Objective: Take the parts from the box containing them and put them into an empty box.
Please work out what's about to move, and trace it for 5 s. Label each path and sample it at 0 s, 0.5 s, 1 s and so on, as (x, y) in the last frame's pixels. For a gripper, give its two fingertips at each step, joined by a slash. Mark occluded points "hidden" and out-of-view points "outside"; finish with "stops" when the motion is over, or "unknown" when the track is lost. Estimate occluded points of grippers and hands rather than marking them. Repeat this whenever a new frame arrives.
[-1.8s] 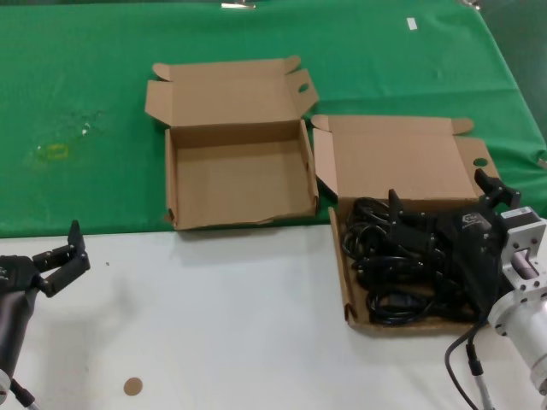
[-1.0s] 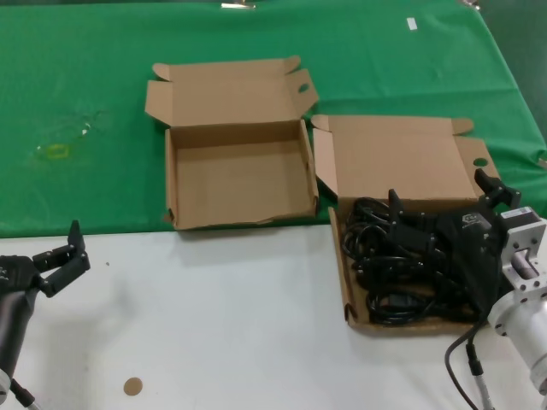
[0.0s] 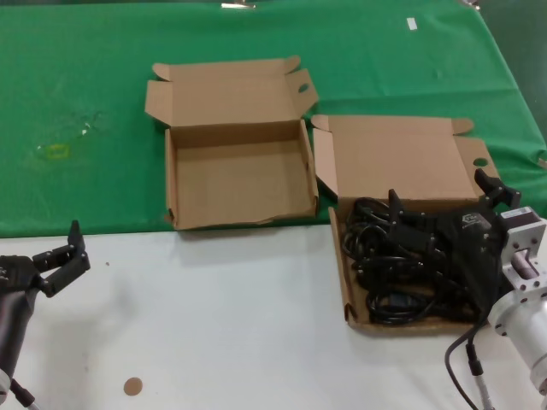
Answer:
robot's left gripper: outside/(77, 223) outside/(77, 223) outside/(77, 223) outside/(77, 223) outside/(77, 223) outside/(77, 222) outside/(74, 221) outside/(66, 217) (17, 214)/(48, 212) (27, 212)/(39, 212) (30, 212)/(36, 212)
robot's right gripper: (396, 196)/(478, 176) (396, 196)/(478, 176) (396, 196)/(478, 176) (396, 196)/(478, 176) (396, 196)/(478, 176) (396, 196)/(478, 176) (396, 196)/(478, 176) (390, 196)/(473, 171) (390, 208)/(463, 161) (413, 252)/(463, 182) (434, 298)/(462, 220)

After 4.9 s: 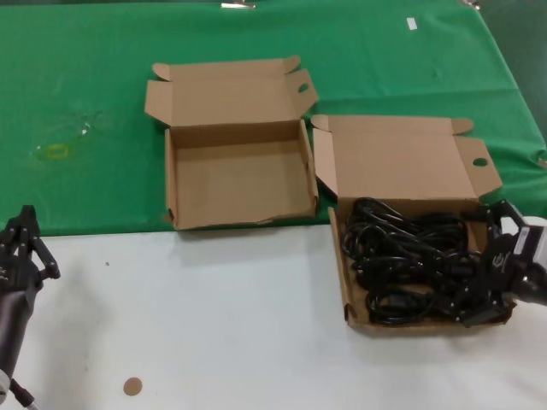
bundled black power cord: (409, 255) (409, 255) (409, 255) (407, 250) (408, 231) (366, 190) (297, 147) (244, 133) (239, 144) (239, 156) (238, 161)
robot's right gripper: (434, 293)/(465, 216) (429, 299)/(451, 225) (423, 281)/(438, 230) (418, 269)/(426, 242) (421, 246)/(425, 231) (388, 197)/(392, 182) (297, 149)/(300, 135) (241, 139)/(245, 125) (239, 149)/(243, 136) (244, 152)/(250, 132) (242, 157)/(255, 119)

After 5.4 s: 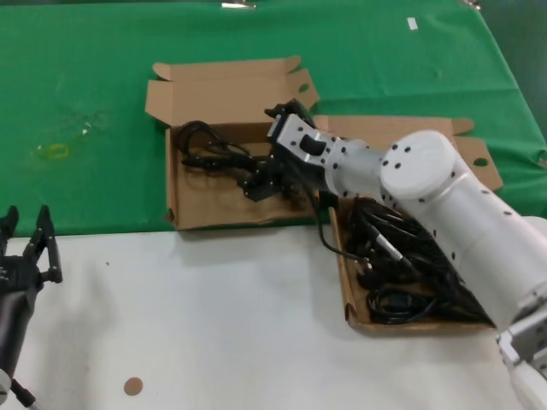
robot's left gripper: (24, 213)/(42, 212) (6, 217)/(57, 214) outside/(70, 218) outside/(76, 222) stops
robot's right gripper: (239, 172)/(267, 117) (250, 182)/(297, 126) (281, 185)/(342, 140) (327, 189)/(398, 156) (379, 195)/(458, 174) (385, 195)/(466, 176) stops

